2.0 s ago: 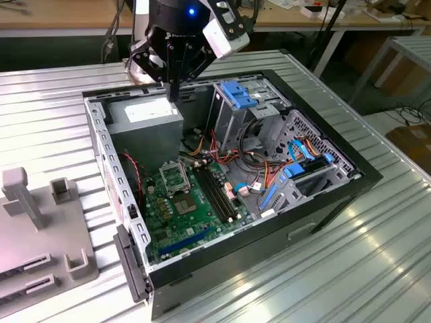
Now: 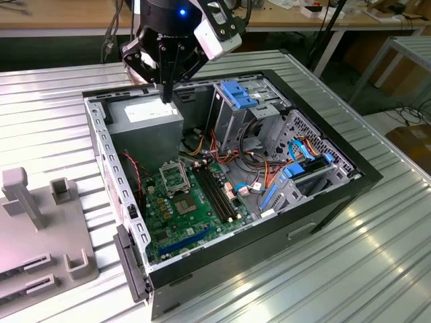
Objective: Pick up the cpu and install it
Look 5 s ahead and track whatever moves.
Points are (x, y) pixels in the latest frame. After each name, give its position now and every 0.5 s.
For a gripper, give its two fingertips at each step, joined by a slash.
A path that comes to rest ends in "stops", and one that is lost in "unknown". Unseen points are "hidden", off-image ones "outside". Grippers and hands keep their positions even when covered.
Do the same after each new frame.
gripper: (165, 100)/(164, 100) (160, 101)/(160, 101) (157, 102)/(156, 102) (154, 102)/(154, 102) (152, 103)/(152, 103) (150, 104)/(149, 104) (147, 104)/(146, 104) (143, 105)/(143, 105) (139, 106)/(139, 106) (136, 107)/(136, 107) (134, 107)/(134, 108)

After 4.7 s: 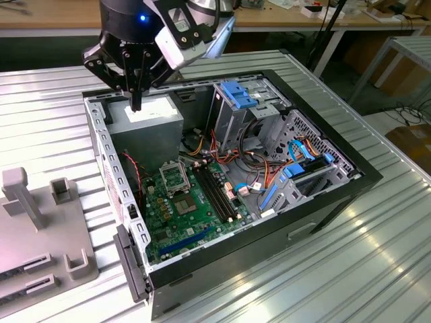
gripper: (135, 107)/(135, 107) (133, 108)/(132, 108) (129, 109)/(129, 109) (126, 109)/(126, 109) (124, 110)/(124, 110) (122, 110)/(122, 110) (120, 111)/(120, 111) (119, 111)/(118, 111) (117, 112)/(116, 112) stops

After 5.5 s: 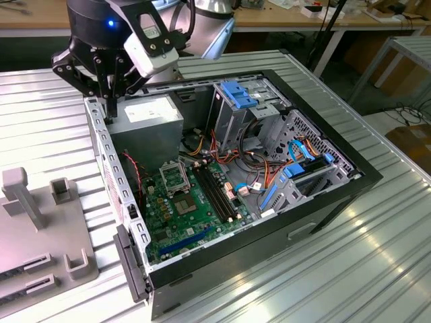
gripper: (111, 113)/(111, 113) (109, 114)/(109, 114) (107, 115)/(107, 115) (102, 116)/(102, 116) (98, 117)/(98, 117) (97, 117)/(96, 117) (96, 117)/(96, 117) (95, 117)/(95, 117) stops

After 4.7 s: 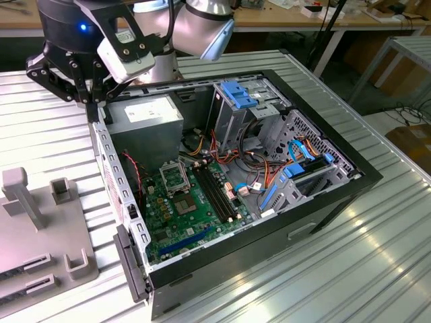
gripper: (93, 118)/(92, 118) (92, 118)/(92, 118) (91, 119)/(90, 119) (90, 119)/(89, 119) (89, 119)/(88, 119) (87, 119)/(87, 120) (87, 119)/(87, 120) (84, 120)/(84, 120) (78, 121)/(77, 121) (73, 122)/(73, 122) (70, 122)/(70, 122)

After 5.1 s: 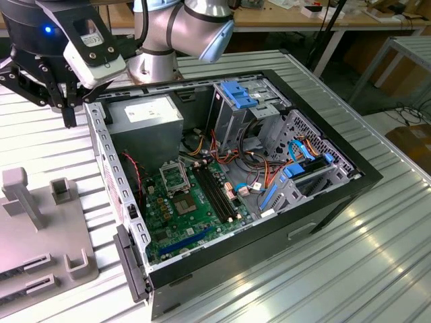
gripper: (70, 123)/(69, 123) (67, 123)/(67, 123) (65, 123)/(65, 124) (63, 124)/(63, 124) (61, 124)/(61, 124) (59, 125)/(59, 125) (57, 125)/(57, 125) (55, 126)/(54, 126) (52, 126)/(51, 126) (50, 127)/(49, 127) (48, 127)/(47, 127)

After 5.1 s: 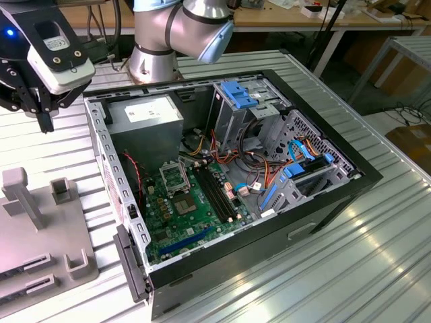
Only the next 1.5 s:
gripper: (48, 127)/(47, 127) (47, 127)/(47, 127) (45, 128)/(45, 128) (38, 130)/(37, 130)

